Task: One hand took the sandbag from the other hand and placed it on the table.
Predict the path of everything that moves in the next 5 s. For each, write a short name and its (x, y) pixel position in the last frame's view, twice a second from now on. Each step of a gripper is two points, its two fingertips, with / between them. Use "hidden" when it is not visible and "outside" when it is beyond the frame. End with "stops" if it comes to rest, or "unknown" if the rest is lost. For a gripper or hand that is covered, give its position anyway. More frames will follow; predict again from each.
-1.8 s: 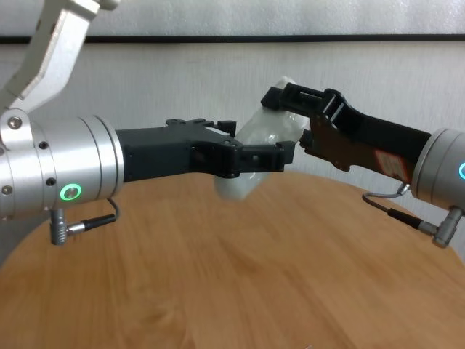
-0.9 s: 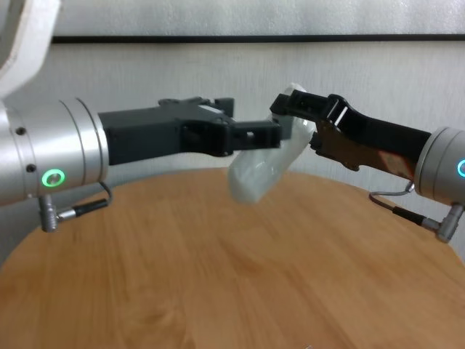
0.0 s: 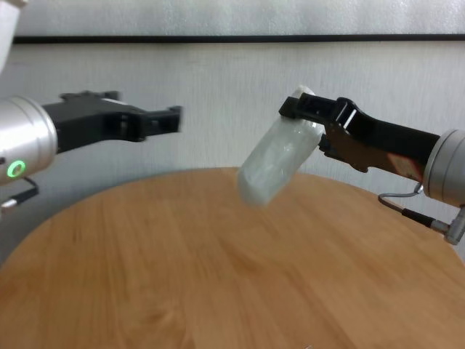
white sandbag: (281, 147) (280, 149) (282, 155) (297, 169) (318, 182) (344, 191) (371, 201) (392, 211) (403, 221) (405, 228) (401, 230)
robot's left gripper: (135, 89)/(191, 103) (106, 95)/(165, 108) stops
robot's right gripper: (285, 100)/(302, 125) (284, 102)/(301, 127) (286, 108)/(303, 132) (297, 121)/(315, 143) (315, 138)/(335, 158) (343, 148)/(364, 167) (370, 161)/(392, 178) (382, 171)/(405, 187) (390, 183)/(414, 195) (391, 192)/(414, 203) (385, 194)/(408, 204)

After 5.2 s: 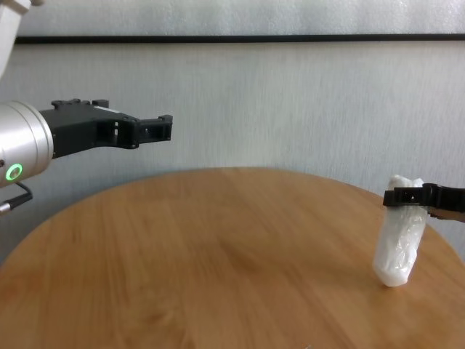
white sandbag: (401, 230) (389, 240) (377, 248) stops
robot's right gripper: (384, 194)/(407, 204) (382, 193)/(410, 205) (379, 190)/(416, 206) (378, 190)/(418, 206) (378, 190)/(418, 206) (375, 188)/(414, 204) (359, 178)/(398, 191) (322, 159)/(361, 168) (280, 149)/(320, 149) (251, 141)/(292, 135) (232, 133)/(273, 129)

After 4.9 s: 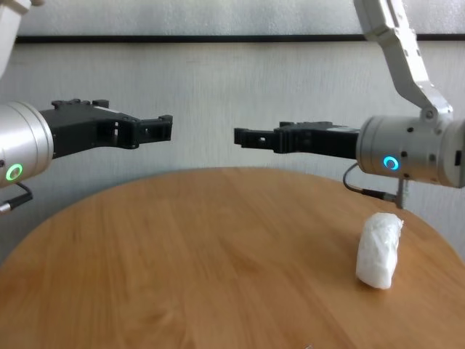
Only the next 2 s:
robot's right gripper: (235, 134)/(277, 129) (221, 132)/(262, 128) (211, 132)/(253, 129) (206, 134)/(248, 131) (207, 135)/(248, 131)

